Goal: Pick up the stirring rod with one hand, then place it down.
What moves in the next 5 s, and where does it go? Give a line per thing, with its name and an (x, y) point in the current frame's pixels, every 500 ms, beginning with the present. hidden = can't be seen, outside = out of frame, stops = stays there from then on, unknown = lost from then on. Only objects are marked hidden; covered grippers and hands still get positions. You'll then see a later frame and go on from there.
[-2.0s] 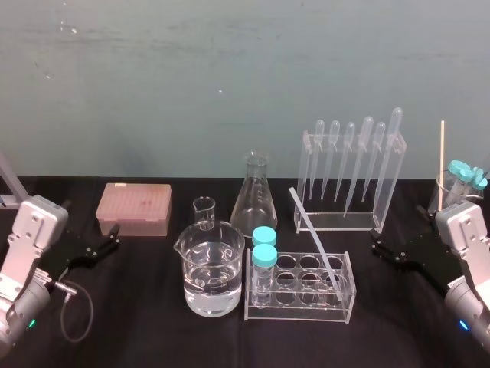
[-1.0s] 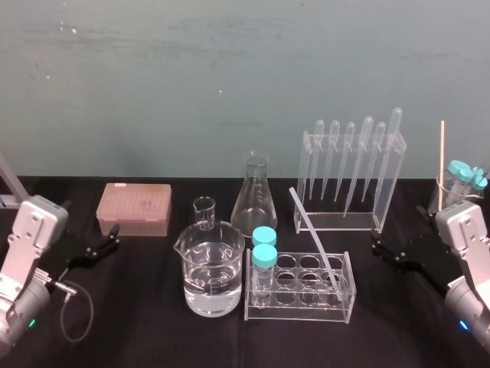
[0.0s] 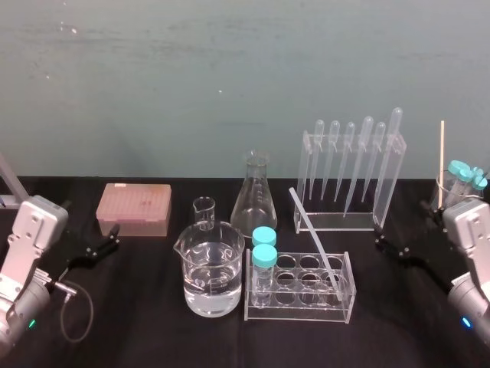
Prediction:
translucent white stirring rod: (317, 244) (317, 244) (317, 244) (317, 244) (317, 244) (317, 244) (318, 242) (318, 239) (323, 168) (340, 165) (341, 168)
robot's right gripper: (401, 220) (375, 170) (317, 174) (298, 198) (296, 203) (295, 202) (297, 202) (300, 198) (318, 125) (339, 126) (340, 129)

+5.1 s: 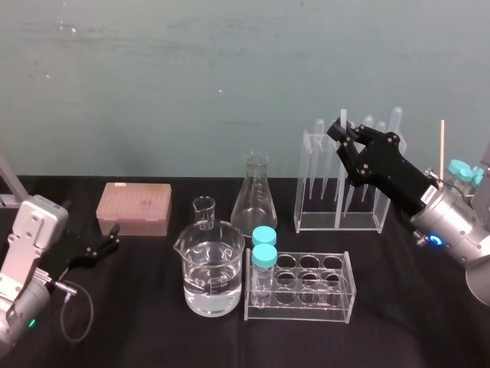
translucent white stirring rod: (341, 169) (341, 168) (341, 167) (341, 167) (341, 167) (341, 167) (341, 167) (341, 167) (341, 167) (340, 169) (337, 179)
robot's right gripper: (340, 129) (340, 128) (340, 127) (340, 127) (340, 127) (340, 127) (340, 127) (340, 127) (340, 127) (340, 127) (334, 140)

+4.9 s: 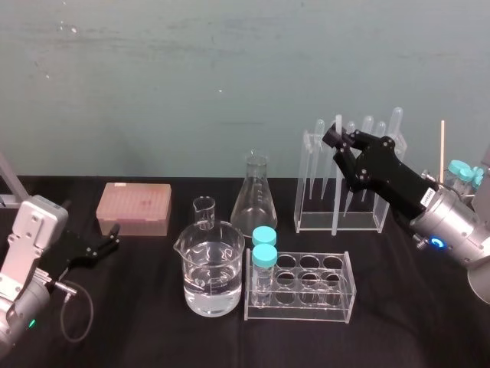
translucent white stirring rod: (338, 175) (333, 198) (325, 216) (321, 227) (319, 235) (318, 242) stops
robot's right gripper: (335, 135) (326, 159) (312, 179) (306, 195) (306, 198) (304, 196) (303, 196) (305, 169) (362, 133) (372, 207) (372, 202)

